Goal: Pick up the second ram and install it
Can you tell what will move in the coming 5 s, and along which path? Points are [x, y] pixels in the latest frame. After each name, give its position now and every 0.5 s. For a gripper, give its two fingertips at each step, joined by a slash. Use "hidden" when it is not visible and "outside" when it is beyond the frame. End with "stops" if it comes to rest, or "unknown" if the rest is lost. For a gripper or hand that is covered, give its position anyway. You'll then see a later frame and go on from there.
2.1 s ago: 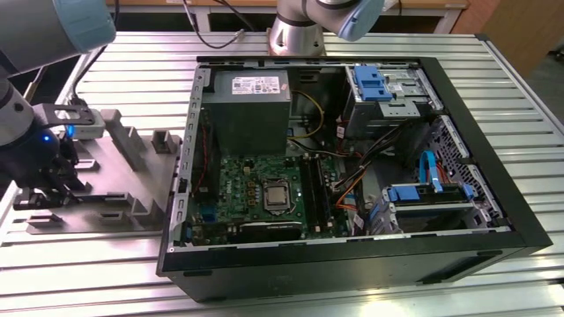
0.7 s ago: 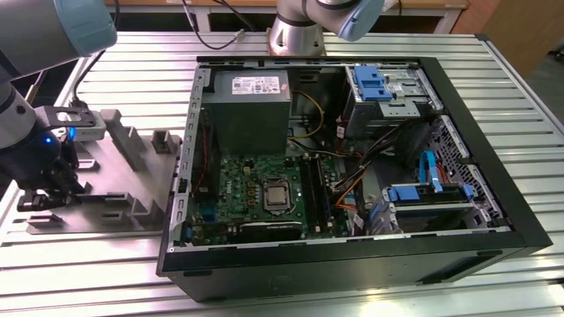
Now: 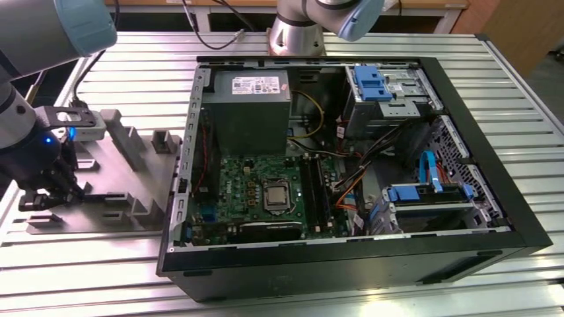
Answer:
blue RAM stick: [85, 200] [85, 200] [84, 199] [83, 198] [82, 197] [81, 196] [79, 195] [74, 190] [68, 184] [63, 178] [57, 172]
gripper: [75, 199]/[74, 204] [75, 200]/[74, 202] [75, 200]/[74, 202] [74, 199]/[73, 201] [73, 199]/[73, 201] [73, 199]/[72, 201] [72, 198]/[71, 199] [66, 192]/[65, 194] [59, 186]/[58, 188] [51, 180]/[50, 182] [45, 174]/[44, 176]

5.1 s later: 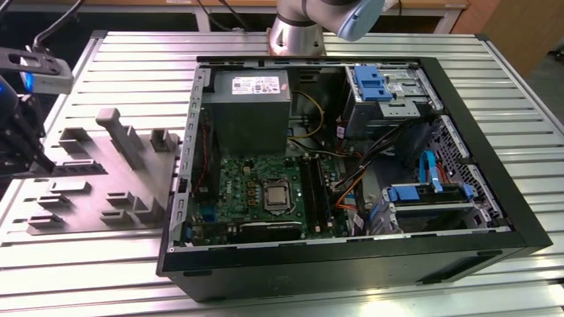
blue RAM stick: [56, 171] [47, 162] [38, 154] [29, 145] [18, 134] [6, 122] [1, 117] [0, 117] [12, 117] [24, 117] [36, 116]
gripper: [43, 173]/[43, 175] [35, 166]/[34, 168] [25, 157]/[24, 159] [13, 147]/[12, 149] [0, 135]/outside outside outside outside outside [3, 118]/[2, 121] [18, 118]/[17, 120]

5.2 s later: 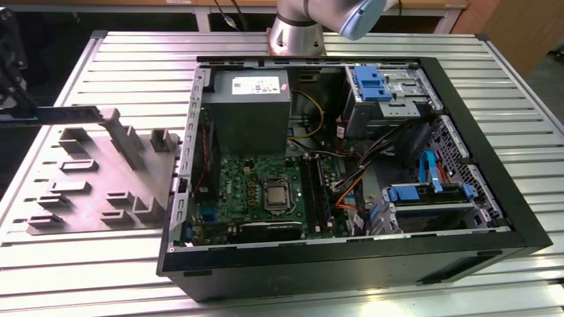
blue RAM stick: [41, 116] [59, 116] [77, 115] [96, 115] [114, 114] [134, 114] [153, 114] [171, 114] [192, 112] [211, 112] [229, 111]
gripper: [25, 118]/[24, 120] [44, 117]/[43, 119] [63, 117]/[62, 119] [82, 116]/[81, 118] [101, 116]/[100, 118] [121, 115]/[120, 117] [140, 115]/[140, 117] [160, 114]/[160, 116] [179, 114]/[179, 116] [198, 113]/[198, 115] [217, 113]/[217, 115]

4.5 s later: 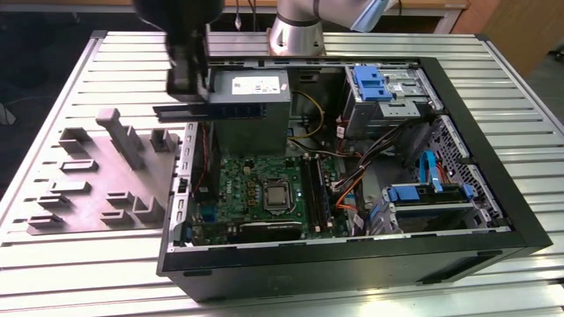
blue RAM stick: [211, 112] [229, 111] [247, 111] [264, 111] [274, 112] [275, 114] [276, 119] [276, 123] [277, 127] [277, 131] [282, 135]
gripper: [198, 113]/[198, 115] [217, 113]/[217, 115] [235, 112]/[235, 114] [255, 112]/[255, 114] [263, 112]/[263, 114] [263, 114]/[263, 116] [264, 119]/[264, 121] [264, 124]/[265, 126] [265, 128]/[265, 130] [266, 132]/[266, 134] [270, 135]/[270, 137]

